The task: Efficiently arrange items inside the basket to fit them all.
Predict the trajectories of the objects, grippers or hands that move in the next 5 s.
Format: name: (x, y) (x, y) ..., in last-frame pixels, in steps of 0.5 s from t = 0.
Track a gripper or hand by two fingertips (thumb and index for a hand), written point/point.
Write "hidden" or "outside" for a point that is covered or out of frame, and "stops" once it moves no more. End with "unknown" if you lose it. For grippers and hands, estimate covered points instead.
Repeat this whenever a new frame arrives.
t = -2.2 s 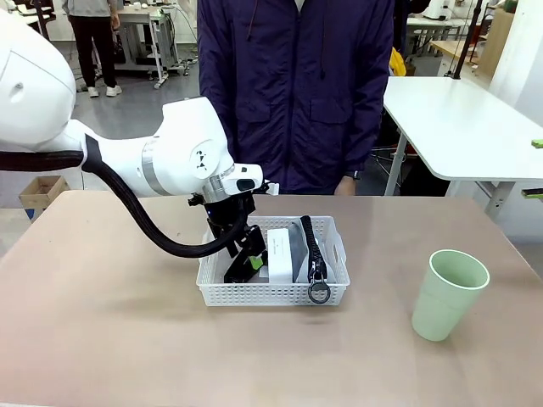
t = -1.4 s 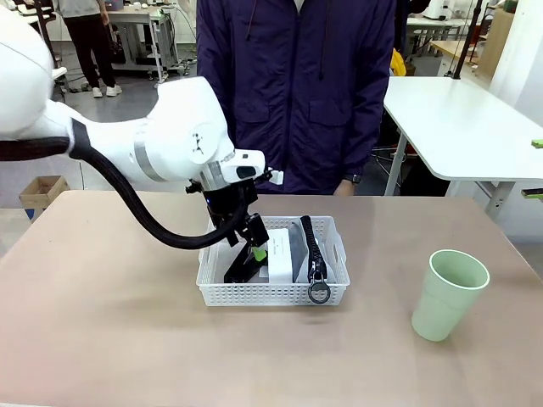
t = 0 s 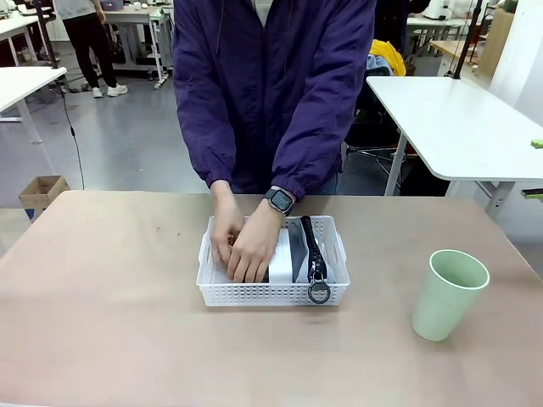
black stapler: (252, 262) (262, 261) stops
hand on the left: (237, 247)/(229, 264) (246, 241)/(242, 261) (233, 222)/(228, 240) (221, 204)/(215, 218) (206, 200)/(200, 214) (205, 202)/(200, 216) (215, 202)/(209, 216) (236, 199)/(230, 212) (243, 198)/(237, 211) (234, 199)/(228, 212) (226, 201)/(220, 213)
hand on the right: (232, 254)/(230, 279) (242, 253)/(249, 281) (280, 226)/(286, 247) (317, 200)/(323, 213) (315, 196)/(321, 207) (314, 199)/(320, 210) (321, 199)/(327, 210) (335, 199)/(341, 211) (347, 201)/(351, 214) (344, 202)/(348, 214) (332, 200)/(337, 212)
robot's right gripper: (524, 195)/(532, 148) (524, 195)/(532, 148) (524, 195)/(532, 148) (537, 228)/outside (517, 241)/(540, 242) (515, 239)/(538, 239) (510, 231)/(538, 253) (496, 275)/(531, 322) (481, 270)/(504, 312) (463, 281)/(484, 321) (443, 301)/(468, 339)

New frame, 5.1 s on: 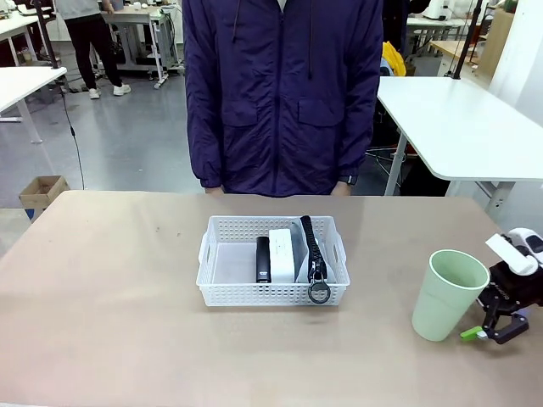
light green plastic cup: (448, 294) (448, 294) (449, 300) (448, 304) (446, 302) (450, 294) (469, 262) (488, 229) (513, 211) (513, 217) (459, 210)
robot's right gripper: (439, 302)/(464, 340) (426, 307)/(451, 345) (420, 318)/(450, 355) (421, 297)/(449, 333) (426, 286)/(454, 322) (428, 298)/(436, 310) (429, 294)/(443, 314) (468, 220)/(481, 236) (497, 204)/(498, 204) (501, 211)/(505, 214) (492, 210)/(496, 213)

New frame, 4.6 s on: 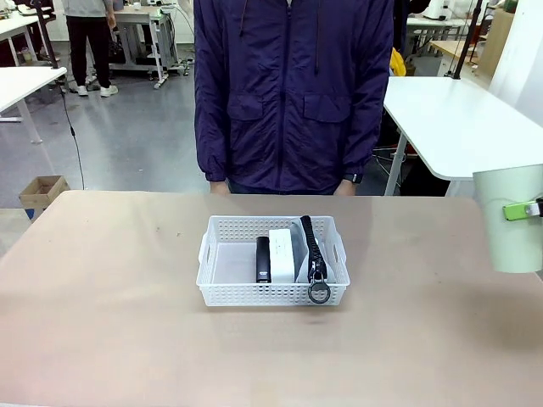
light green plastic cup: (513, 218) (446, 208) (347, 199) (263, 210) (234, 223) (230, 231) (230, 237) (232, 244) (238, 251) (237, 256) (234, 258)
robot's right gripper: (500, 211)/(505, 214) (479, 209)/(484, 211) (348, 204)/(326, 190) (265, 211)/(230, 196) (244, 221)/(213, 204) (235, 229)/(203, 214) (237, 230)/(205, 215) (250, 240)/(217, 227) (255, 251)/(221, 242) (251, 256)/(216, 248) (251, 257)/(213, 249)

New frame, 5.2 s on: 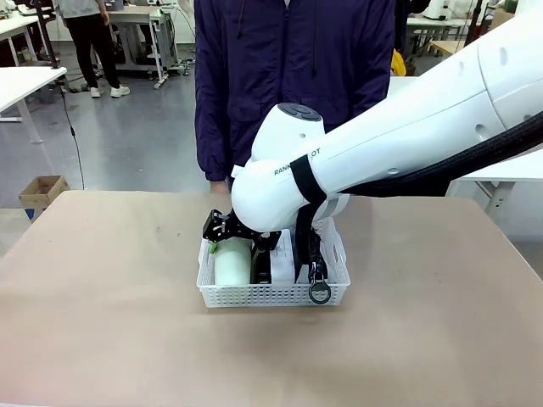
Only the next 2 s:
robot's right gripper: (250, 257)/(213, 249) (249, 254)/(211, 245) (258, 228)/(220, 211) (349, 198)/(321, 165) (442, 206)/(442, 160)

